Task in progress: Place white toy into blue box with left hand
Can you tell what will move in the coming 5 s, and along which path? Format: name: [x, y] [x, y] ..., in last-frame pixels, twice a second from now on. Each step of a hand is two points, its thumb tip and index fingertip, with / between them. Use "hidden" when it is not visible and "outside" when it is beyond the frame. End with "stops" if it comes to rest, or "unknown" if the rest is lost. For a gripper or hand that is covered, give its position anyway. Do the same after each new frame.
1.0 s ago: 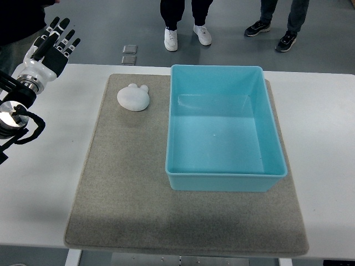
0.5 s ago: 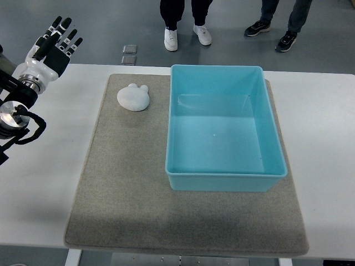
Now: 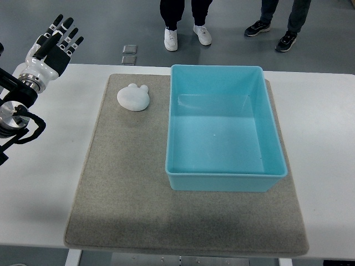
white plush toy: [133, 98] [133, 98] [133, 98] [133, 98] [133, 98] [133, 98] [132, 96] [157, 104] [190, 115] [210, 141] [209, 156]
black and white robot hand: [72, 19]/[62, 16] [79, 21]/[68, 12] [123, 61]/[109, 25] [127, 83]/[124, 48] [130, 105]/[138, 71] [137, 116]/[149, 87] [137, 105]/[142, 88] [162, 113]/[170, 99] [194, 127]/[206, 114] [212, 153]/[230, 136] [206, 165]/[243, 125]

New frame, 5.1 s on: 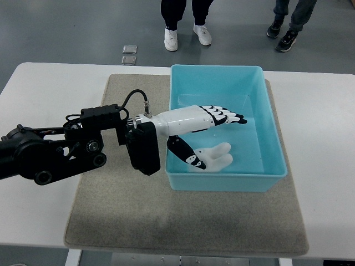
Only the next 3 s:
white plush toy: [209, 159] [220, 162] stops
black and white robot hand: [205, 167]/[246, 122] [181, 76]/[174, 38] [129, 35]/[117, 22] [98, 37]/[92, 33] [94, 36]/[88, 33] [85, 27]/[79, 24] [79, 21]/[74, 18]

